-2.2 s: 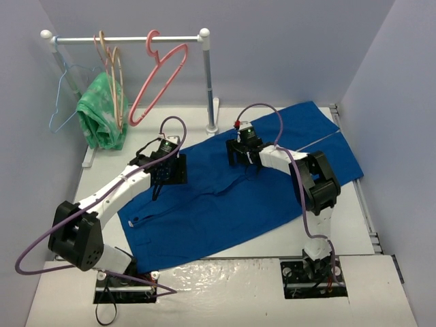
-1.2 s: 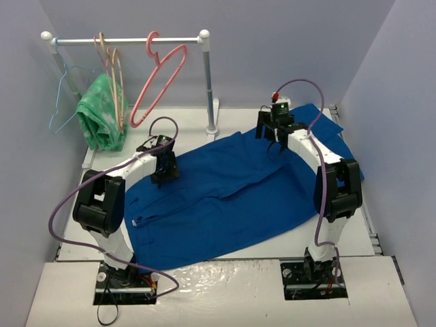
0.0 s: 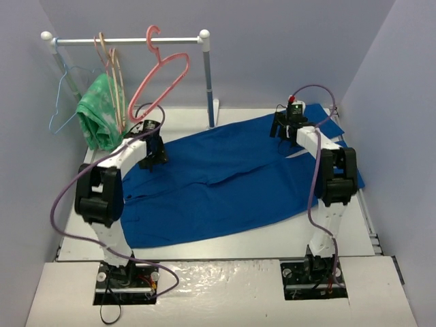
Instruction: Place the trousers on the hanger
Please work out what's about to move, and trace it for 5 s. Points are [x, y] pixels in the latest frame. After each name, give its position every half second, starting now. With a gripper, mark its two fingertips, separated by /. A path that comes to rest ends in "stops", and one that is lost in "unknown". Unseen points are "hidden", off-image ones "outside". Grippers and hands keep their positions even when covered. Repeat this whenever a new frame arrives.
thick pink plastic hanger: [157, 79] [164, 80] [171, 81] [174, 81] [172, 80] stops
robot's left gripper: [150, 167]/[163, 163] [163, 207]/[177, 204] [162, 205]/[175, 199] [137, 214]/[148, 204] [131, 203]/[153, 190] [143, 230]/[166, 218] [141, 250]/[161, 232] [145, 249]/[161, 233] [156, 232]/[158, 230] [148, 219]/[149, 218] [138, 209]/[139, 208]
robot's right gripper: [275, 135]/[293, 138] [288, 154]/[306, 163] [292, 170]/[307, 181] [293, 167]/[308, 179] [275, 164]/[296, 172] [241, 185]/[263, 185] [237, 188]/[258, 188] [235, 188]/[255, 187] [236, 189]/[257, 189] [266, 181]/[289, 190] [298, 189]/[318, 207]

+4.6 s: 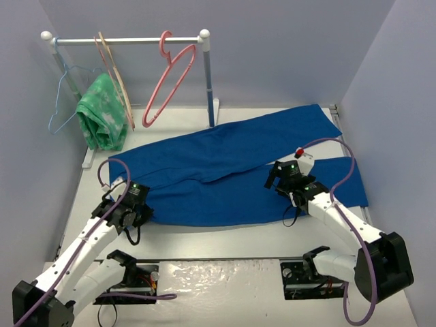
blue trousers: [232, 174] [234, 176] [234, 176] [232, 170] [230, 167] [227, 166] [224, 171] [222, 169] [221, 165] [219, 161] [222, 161]
robot's left gripper: [146, 215]/[148, 214] [137, 210]/[139, 208] [138, 203]/[140, 202] [143, 201]/[145, 200] [150, 205]/[152, 204] [133, 197]/[135, 196] [125, 217]/[127, 216] [130, 191]/[133, 190] [132, 178]/[134, 177] [121, 184]/[123, 183] [119, 193]/[121, 192]
robot's right gripper: [270, 182]/[294, 192] [298, 191]/[318, 209] [294, 201]/[312, 220] [295, 187]/[314, 203] [302, 179]/[307, 183] [316, 173]/[318, 174] [320, 174]/[322, 175] [308, 131]/[310, 132] [298, 132]/[300, 133] [310, 131]/[312, 132] [321, 133]/[323, 134]

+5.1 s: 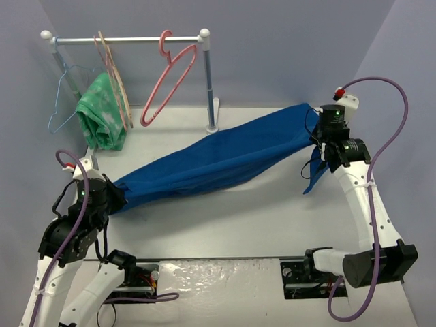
blue trousers: [223, 161] [221, 167] [220, 166] [218, 165] [219, 166] [219, 169] [220, 173] [222, 190] [223, 200] [219, 198] [210, 197]
robot's left gripper: [119, 192]/[121, 191] [131, 189]/[134, 188] [129, 184]/[131, 183] [128, 179]/[130, 178] [106, 176]/[126, 167] [116, 180]/[140, 172] [111, 185]/[137, 178] [124, 187]/[149, 183] [148, 199]/[172, 197] [160, 202]/[183, 199] [142, 199]/[161, 189]
robot's right gripper: [321, 133]/[324, 134] [307, 131]/[310, 132] [288, 118]/[290, 118] [278, 117]/[281, 117] [277, 118]/[297, 118] [240, 138]/[261, 133] [220, 176]/[238, 169] [209, 211]/[230, 203] [234, 197]/[256, 194] [265, 203]/[286, 206] [276, 202]/[280, 202]

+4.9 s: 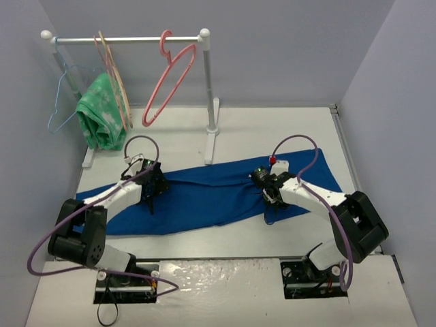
blue trousers: [211, 197] [204, 198] [200, 199] [202, 198] [204, 198] [205, 197] [207, 196] [212, 193] [217, 190] [219, 189] [221, 189]
robot's left gripper: [144, 198]/[162, 189] [138, 201]/[158, 191] [148, 187]/[171, 183] [144, 179]/[169, 177] [139, 174]/[165, 176] [138, 176]/[164, 179] [131, 177]/[157, 180] [133, 180]/[159, 183] [132, 181]/[158, 184] [131, 182]/[157, 184] [135, 184]/[160, 186]
robot's right gripper: [275, 202]/[281, 203] [283, 175]/[285, 175] [291, 172]/[294, 173] [293, 172]/[296, 172] [300, 175]/[303, 175] [300, 177]/[303, 177] [300, 162]/[302, 162] [300, 148]/[316, 150] [313, 128]/[331, 134] [307, 155]/[324, 163] [309, 168]/[324, 177]

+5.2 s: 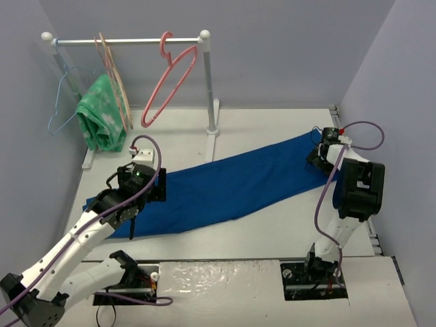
blue trousers: [221, 189] [221, 189] [221, 189] [221, 189] [221, 189] [219, 191] [210, 196] [210, 196] [210, 196] [209, 195] [208, 193]
robot's left gripper: [134, 186]/[159, 187] [131, 207]/[154, 199] [136, 213]/[156, 204] [130, 212]/[149, 199] [119, 207]/[135, 191] [137, 185]/[159, 177] [123, 176]/[150, 172] [124, 182]/[151, 179] stops
robot's right gripper: [313, 164]/[327, 174] [267, 144]/[281, 149] [233, 212]/[238, 211] [241, 216]/[245, 216] [285, 157]/[297, 162] [283, 170]/[296, 174] [271, 179]/[285, 182] [315, 165]/[333, 180] [321, 170]/[335, 188] [331, 176]/[344, 195] [327, 168]/[338, 181]

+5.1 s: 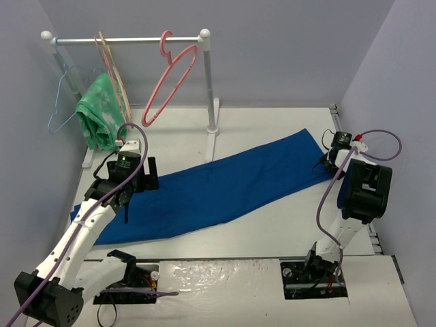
blue trousers: [208, 192] [223, 186] [240, 179] [289, 167] [279, 171] [255, 175] [239, 180] [232, 182] [234, 181] [235, 177] [235, 176]
robot's left gripper: [127, 183]/[153, 180] [127, 183]/[153, 180] [126, 182]/[152, 180] [125, 182]/[152, 179] [125, 182]/[151, 179] [124, 182]/[151, 179] [126, 182]/[152, 179] [139, 188]/[161, 184] [169, 203]/[172, 202] [179, 195]/[180, 194] [177, 199]/[179, 198]
robot's right gripper: [326, 166]/[336, 176] [326, 164]/[328, 167] [334, 134]/[337, 136] [390, 82]/[393, 85] [297, 101]/[300, 102] [241, 133]/[244, 133] [216, 149]/[219, 148] [212, 142]/[215, 141] [212, 142]/[215, 141] [211, 138]/[215, 137] [207, 155]/[210, 154]

